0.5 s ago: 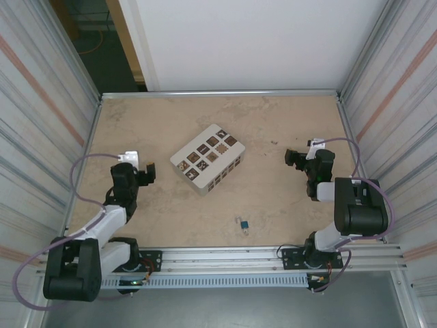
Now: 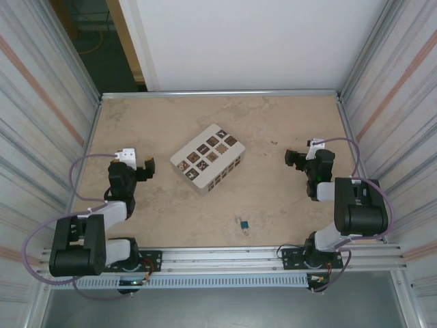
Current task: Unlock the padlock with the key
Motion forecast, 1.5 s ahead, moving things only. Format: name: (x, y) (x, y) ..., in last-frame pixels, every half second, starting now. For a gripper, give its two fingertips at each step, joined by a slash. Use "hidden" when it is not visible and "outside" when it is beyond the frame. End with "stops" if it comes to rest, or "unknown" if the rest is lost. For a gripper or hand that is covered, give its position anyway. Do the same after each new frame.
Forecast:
robot's left gripper: (125, 159)/(149, 158) (127, 157)/(150, 157) (133, 152)/(156, 153) (134, 152)/(157, 153)

